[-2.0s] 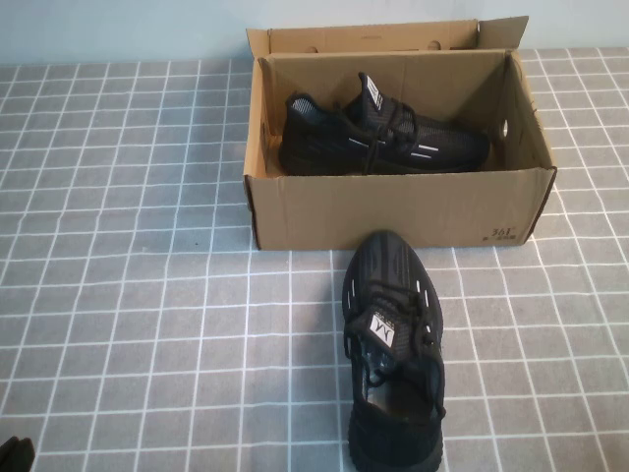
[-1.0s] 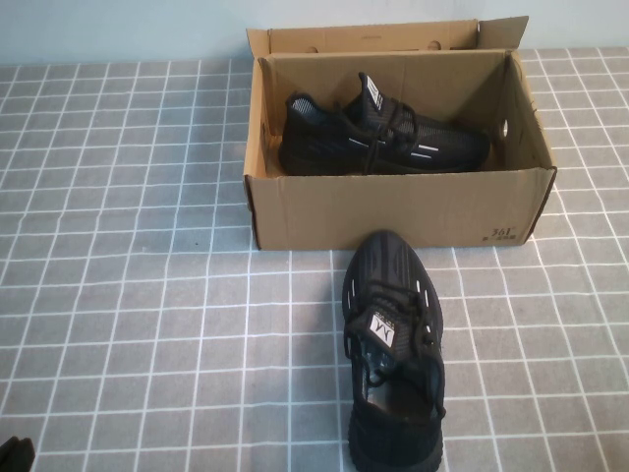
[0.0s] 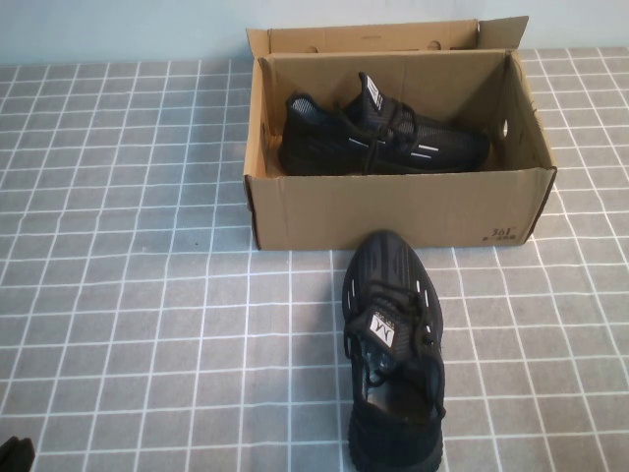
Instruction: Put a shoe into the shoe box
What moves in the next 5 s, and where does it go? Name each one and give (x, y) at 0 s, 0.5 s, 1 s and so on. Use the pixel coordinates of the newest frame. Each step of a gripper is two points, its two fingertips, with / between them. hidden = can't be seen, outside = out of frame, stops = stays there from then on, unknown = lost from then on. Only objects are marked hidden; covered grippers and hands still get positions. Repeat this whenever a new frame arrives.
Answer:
black sneaker: (394, 354) (394, 354) (394, 354) (394, 354) (394, 354) (394, 354) (400, 356) (414, 350) (426, 329) (438, 308) (440, 299)
robot's left gripper: (21, 449)/(21, 449) (21, 449)/(21, 449) (21, 449)/(21, 449) (21, 449)/(21, 449) (21, 449)/(21, 449) (21, 449)/(21, 449) (21, 449)/(21, 449) (21, 449)/(21, 449) (21, 449)/(21, 449) (14, 414)/(14, 414) outside
robot's right gripper: outside outside (582, 262)/(582, 262) (400, 379)/(406, 363) (367, 351)/(385, 304) (385, 342)/(399, 296) (392, 322)/(392, 319) (437, 231)/(437, 230) (439, 181)/(439, 179) (441, 191)/(441, 189) (434, 198)/(435, 197)

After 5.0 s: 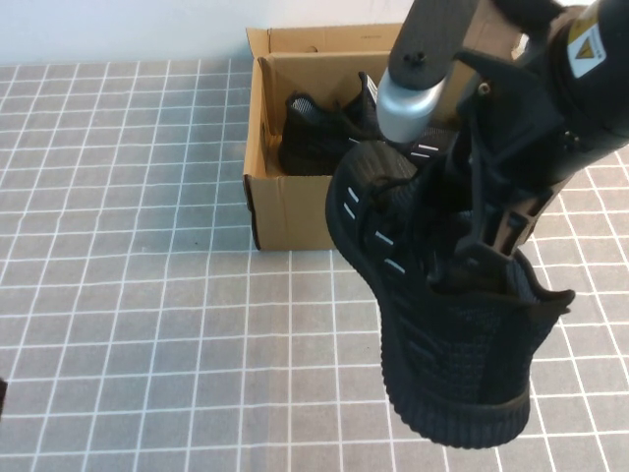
black sneaker: (440, 299) (430, 303) (458, 246) (459, 216) (466, 222) (465, 225) (456, 211) (447, 197) (420, 61) (398, 122) (390, 135)
robot's left gripper: outside (116, 296)/(116, 296) (255, 169)/(255, 169) (278, 94)/(291, 119) (367, 127)/(374, 176) (414, 187)/(414, 237) (425, 207)/(425, 218) (405, 191)/(405, 195) (383, 50)/(384, 54) (383, 106)/(383, 109) (380, 128)/(380, 131)
robot's right gripper: (434, 198)/(435, 197) (425, 208)/(426, 206) (462, 159)/(462, 157) (461, 109)/(461, 107) (428, 145)/(428, 144) (424, 166)/(424, 165) (424, 165)/(424, 163) (455, 154)/(464, 116) (599, 116)/(599, 116) outside outside

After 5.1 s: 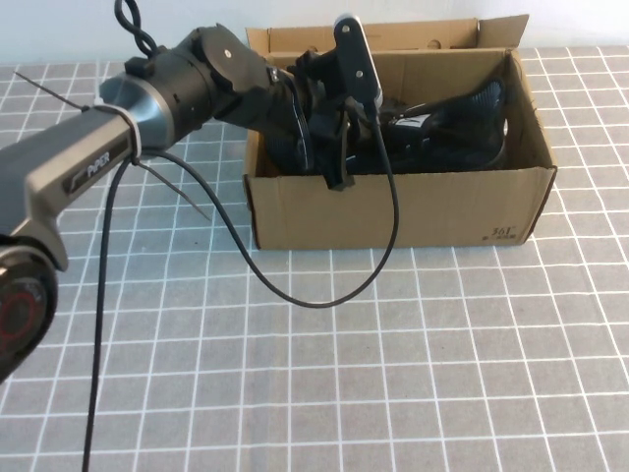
black sneaker: (388, 138) (386, 152) (408, 141) (397, 159) (393, 168) (390, 174) (387, 175) stops
robot's left gripper: (379, 132)/(380, 135) (379, 150)/(379, 153) (399, 127)/(400, 130) (394, 166)/(394, 169) (390, 158)/(391, 165) (385, 50)/(406, 94) (383, 39)/(385, 40) outside (183, 34)/(183, 34) (24, 285)/(24, 285) (79, 397)/(79, 397)

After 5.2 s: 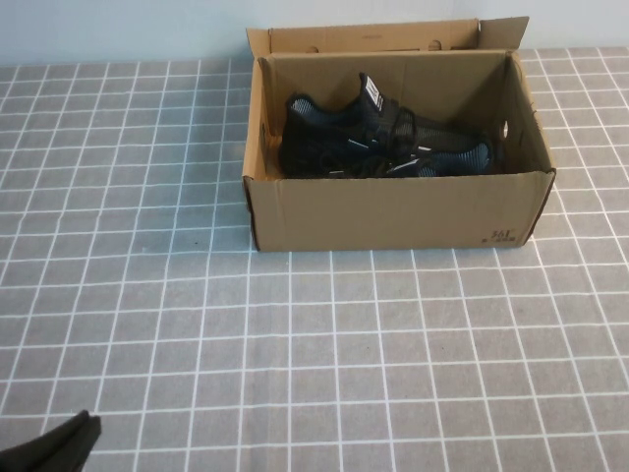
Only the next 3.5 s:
robot's left gripper: (89, 419)/(89, 419) (99, 435)/(99, 435) (100, 436)/(100, 436) (100, 436)/(100, 436) (100, 436)/(100, 436) (94, 434)/(94, 434) outside (16, 448)/(16, 448)

